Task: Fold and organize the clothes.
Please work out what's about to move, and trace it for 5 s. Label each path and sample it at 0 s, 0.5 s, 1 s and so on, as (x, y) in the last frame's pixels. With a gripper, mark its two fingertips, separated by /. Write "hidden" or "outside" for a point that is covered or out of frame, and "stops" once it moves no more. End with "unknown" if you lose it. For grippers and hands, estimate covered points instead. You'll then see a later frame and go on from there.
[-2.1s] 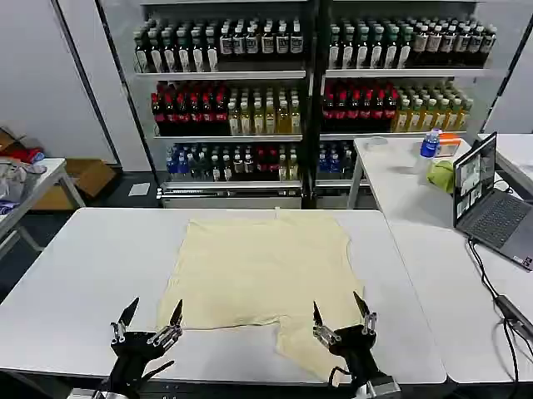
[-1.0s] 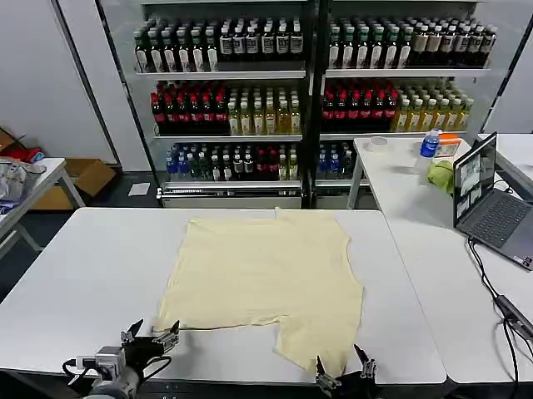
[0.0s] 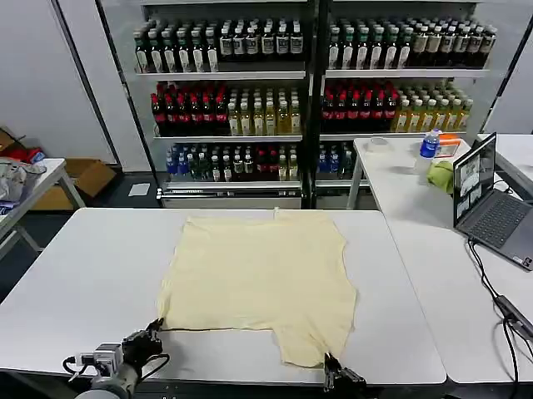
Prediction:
pale yellow T-shirt: (263, 281) (262, 284) (258, 284) (255, 281) (255, 277) stops
robot's left gripper: (163, 324)/(163, 324) (158, 319)/(158, 319) (140, 317)/(140, 317) (140, 309)/(140, 309) (147, 306)/(148, 306) (154, 305)/(155, 305) (144, 299)/(173, 303) (144, 301)/(173, 304) (147, 302)/(175, 306) (162, 300)/(163, 300) (163, 302)/(163, 302)
robot's right gripper: (324, 357)/(324, 357) (329, 346)/(329, 346) (342, 333)/(342, 333) (337, 308)/(337, 308) (328, 277)/(328, 277) (319, 268)/(319, 268) (304, 278)/(331, 265) (321, 297)/(349, 287) (330, 310)/(358, 304) (335, 308)/(335, 308) (336, 311)/(336, 311)

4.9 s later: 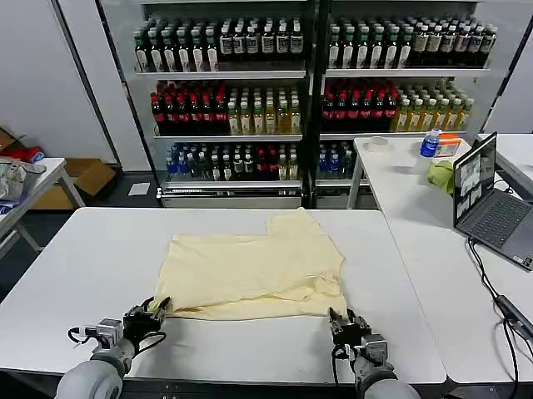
pale yellow T-shirt: (255, 272) (258, 277) (261, 290) (261, 303) (261, 310) stops
robot's left gripper: (163, 301)/(164, 301) (164, 305)/(165, 305) (162, 319)/(162, 319) (139, 338)/(170, 341) (135, 323)/(167, 327) (142, 293)/(171, 296) (152, 272)/(178, 273) (162, 260)/(187, 261) (167, 260)/(191, 261) (181, 265)/(181, 265) (185, 265)/(185, 265)
robot's right gripper: (336, 310)/(336, 310) (340, 315)/(340, 315) (346, 338)/(346, 338) (336, 354)/(368, 344) (343, 324)/(376, 315) (324, 280)/(352, 274) (306, 250)/(330, 244) (295, 239)/(318, 235) (299, 238)/(321, 235) (311, 240)/(311, 240) (311, 239)/(311, 239)

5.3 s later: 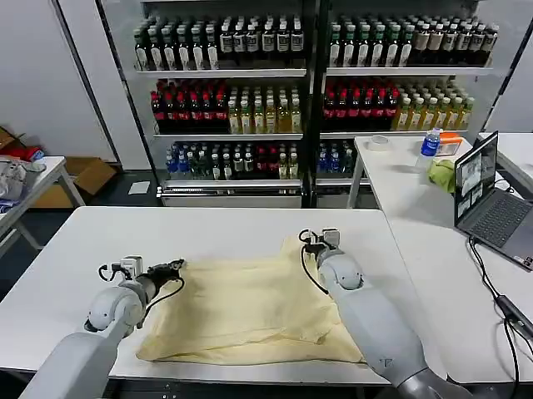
pale yellow T-shirt: (260, 308) (259, 307) (259, 310) (260, 319) (263, 326) stops
robot's left gripper: (183, 261)/(183, 261) (179, 256)/(179, 256) (177, 264)/(177, 264) (179, 287)/(179, 287) (178, 303)/(184, 304) (165, 302)/(191, 305) (156, 300)/(184, 299) (154, 317)/(183, 313) (158, 328)/(182, 323) (173, 328)/(173, 328) (172, 326)/(172, 326)
robot's right gripper: (312, 233)/(312, 233) (319, 227)/(319, 227) (332, 239)/(332, 239) (341, 268)/(341, 268) (346, 290)/(346, 290) (330, 297)/(358, 292) (338, 297)/(368, 292) (343, 302)/(374, 297) (343, 303)/(374, 298) (345, 302)/(376, 297) (349, 301)/(381, 297)

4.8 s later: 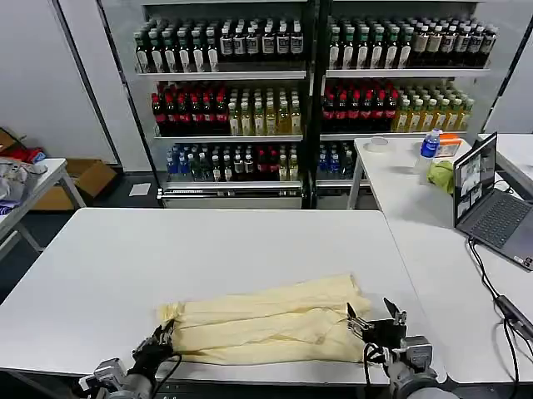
pale yellow T-shirt: (266, 325) (257, 325) (193, 317) (186, 316) (210, 315) (221, 316) (227, 316) stops
robot's left gripper: (173, 328)/(173, 328) (157, 318)/(157, 317) (90, 295)/(90, 295) (108, 279)/(108, 279) (169, 278)/(169, 278) (213, 280)/(213, 280) (233, 284)/(256, 277) (247, 286)/(270, 280) (193, 287)/(217, 280) (166, 308)/(191, 301) (171, 315)/(193, 306)

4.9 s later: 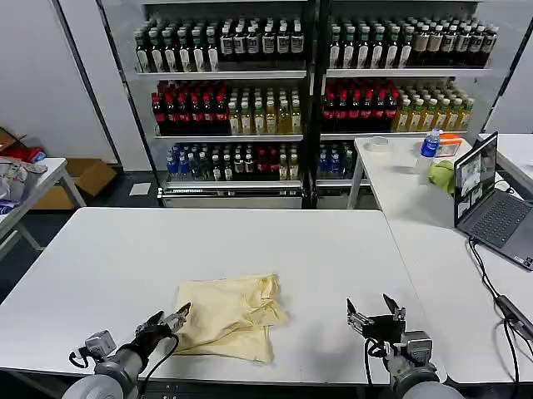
pale yellow T-shirt: (229, 318) (229, 318) (220, 314) (212, 310) (162, 300) (91, 277) (113, 287) (166, 285) (207, 277) (227, 275) (236, 275)
robot's left gripper: (168, 315)/(191, 307) (183, 313)/(203, 302) (196, 305)/(196, 305) (192, 295)/(192, 295) (131, 274)/(131, 274) (71, 238)/(71, 238) (144, 271)/(145, 272) (209, 273)/(209, 274) (252, 269)/(253, 270) (256, 249)/(281, 259) (214, 238)/(240, 240)
robot's right gripper: (347, 298)/(378, 294) (348, 300)/(379, 295) (348, 300)/(379, 295) (347, 298)/(378, 294) (346, 293)/(377, 289) (344, 293)/(375, 290) (346, 299)/(377, 296) (350, 302)/(381, 300) (350, 302)/(381, 299) (348, 297)/(379, 293) (331, 284)/(360, 280)

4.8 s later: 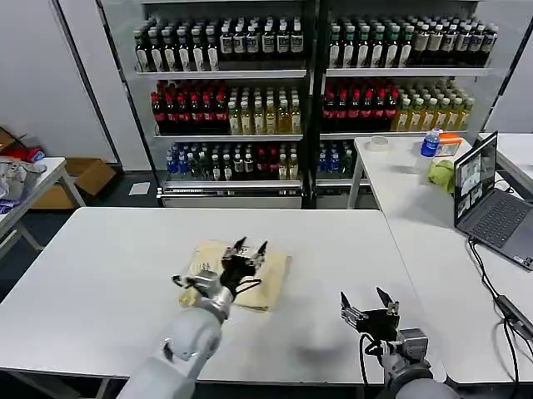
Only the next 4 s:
pale yellow T-shirt: (236, 275) (236, 275) (236, 275) (235, 275) (236, 273) (242, 271) (247, 268) stops
robot's left gripper: (245, 240)/(271, 245) (158, 249)/(186, 245) (116, 265)/(146, 259) (111, 269)/(142, 263) (107, 270)/(138, 264) (107, 271)/(139, 264) (112, 272)/(144, 266) (117, 271)/(149, 266) (123, 272)/(154, 268)
robot's right gripper: (340, 291)/(371, 287) (308, 272)/(336, 272) (276, 256)/(300, 260) (277, 253)/(277, 253) (276, 252)/(276, 252) (282, 248)/(282, 248) (276, 243)/(298, 246) (303, 233)/(329, 229) (325, 246)/(356, 240)

